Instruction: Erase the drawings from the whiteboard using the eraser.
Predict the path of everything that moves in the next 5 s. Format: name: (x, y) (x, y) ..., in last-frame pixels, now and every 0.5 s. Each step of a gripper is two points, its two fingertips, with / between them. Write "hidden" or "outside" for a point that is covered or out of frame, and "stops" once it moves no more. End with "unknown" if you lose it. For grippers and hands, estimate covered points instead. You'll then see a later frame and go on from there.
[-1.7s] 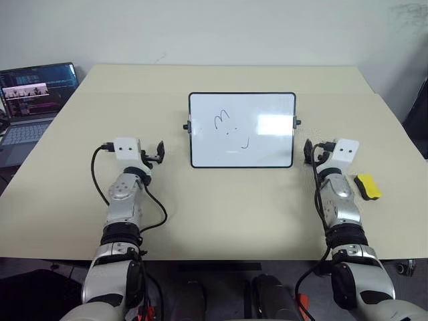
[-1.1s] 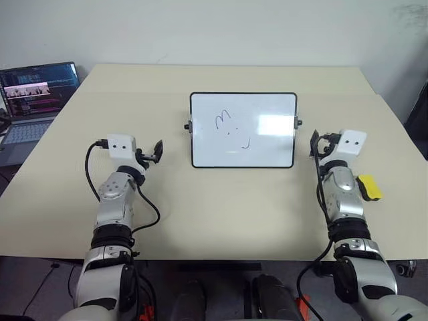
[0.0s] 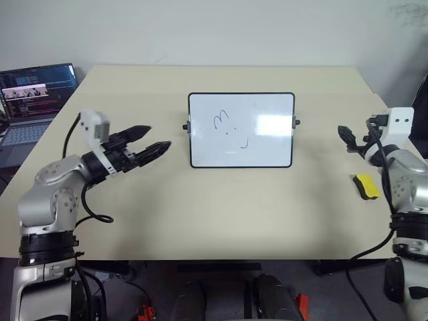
yellow and black eraser: (368, 187) (368, 187) (368, 187) (368, 187) (368, 187) (368, 187) (368, 187) (367, 187) (357, 179) (340, 165) (323, 152)
left gripper: (171, 142)/(151, 126) (216, 165)/(202, 144) (261, 188)/(252, 161) (286, 202)/(281, 172) (282, 201)/(277, 172) (280, 199)/(275, 170) (279, 197)/(273, 169) (278, 197)/(272, 169) (259, 189)/(251, 162) (228, 175)/(215, 150) (196, 160)/(180, 139)
right gripper: (338, 126)/(369, 120) (347, 144)/(376, 140) (355, 162)/(383, 159) (358, 176)/(384, 175) (356, 181)/(377, 180) (357, 183)/(373, 180) (355, 183)/(370, 179) (350, 184)/(365, 178) (340, 176)/(353, 169) (325, 162)/(337, 155) (310, 147)/(321, 142)

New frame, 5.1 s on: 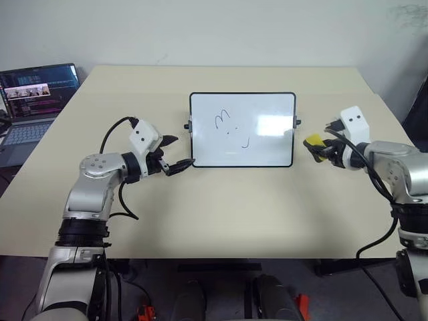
yellow and black eraser: (317, 148) (259, 125) (224, 113) (215, 119) (206, 126) (220, 113) (212, 117) (206, 123) (204, 128) (217, 122) (216, 126)
right gripper: (304, 142)/(316, 137) (248, 124)/(260, 116) (215, 114)/(226, 104) (207, 121)/(217, 111) (199, 128)/(209, 118) (213, 116)/(223, 106) (205, 120)/(215, 109) (198, 125)/(208, 115) (197, 130)/(207, 120) (210, 125)/(220, 115) (209, 128)/(219, 118)

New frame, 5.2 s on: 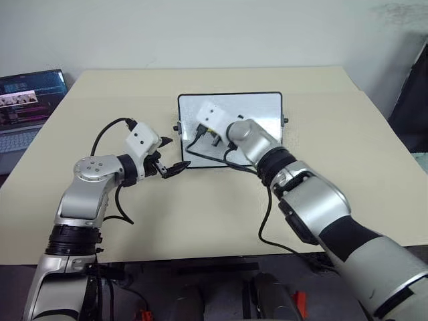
yellow and black eraser: (212, 130) (211, 133) (235, 115) (257, 120) (285, 126) (279, 131) (280, 120) (266, 121) (245, 125) (234, 129) (227, 138)
left gripper: (191, 161)/(173, 140) (191, 161)/(173, 140) (192, 162)/(174, 140) (189, 160)/(173, 136) (184, 158)/(169, 131) (179, 158)/(164, 132) (179, 156)/(163, 131) (181, 157)/(165, 131) (184, 159)/(168, 133) stops
right gripper: (205, 132)/(215, 122) (203, 135)/(213, 125) (227, 118)/(237, 108) (250, 122)/(260, 112) (278, 128)/(288, 118) (272, 133)/(282, 123) (273, 122)/(284, 112) (258, 123)/(269, 113) (235, 126)/(247, 116) (225, 130)/(236, 120) (219, 140)/(228, 129)

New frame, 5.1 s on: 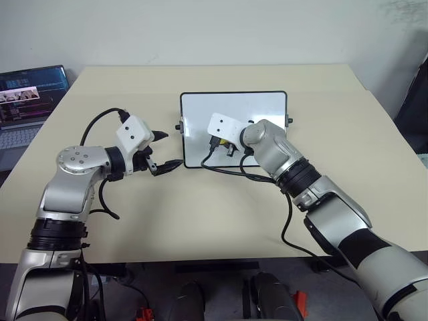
yellow and black eraser: (225, 140) (238, 132) (252, 124) (267, 116) (285, 124) (285, 125) (265, 132) (263, 141) (251, 141) (247, 148) (243, 155)
left gripper: (184, 160)/(169, 135) (186, 161)/(170, 135) (187, 161)/(172, 135) (188, 161)/(173, 135) (187, 158)/(172, 132) (186, 157)/(172, 130) (191, 162)/(177, 136) (196, 172)/(183, 146) stops
right gripper: (218, 142)/(227, 131) (230, 133)/(239, 123) (243, 126)/(253, 115) (256, 118)/(267, 107) (277, 126)/(288, 116) (278, 128)/(289, 117) (258, 135)/(268, 124) (255, 143)/(265, 133) (243, 142)/(253, 132) (239, 150)/(249, 139) (236, 157)/(245, 146)

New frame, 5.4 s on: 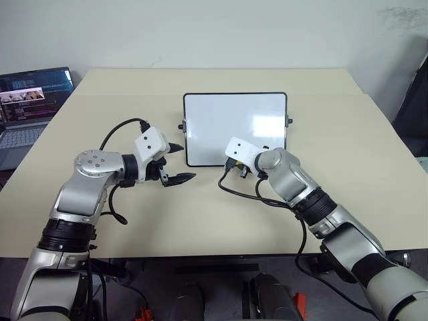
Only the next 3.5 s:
yellow and black eraser: (240, 161) (260, 126) (244, 162) (269, 133) (348, 148) (364, 178) (362, 182) (360, 181)
left gripper: (197, 174)/(185, 148) (196, 174)/(184, 148) (197, 174)/(185, 148) (209, 163)/(197, 136) (258, 181)/(250, 151) (281, 200)/(277, 169) (268, 187)/(261, 158) (211, 122)/(189, 103)
right gripper: (233, 162)/(241, 152) (253, 128)/(263, 118) (237, 163)/(245, 152) (258, 135)/(270, 124) (335, 144)/(348, 138) (349, 172)/(363, 168) (342, 171)/(357, 163) (325, 133)/(349, 119)

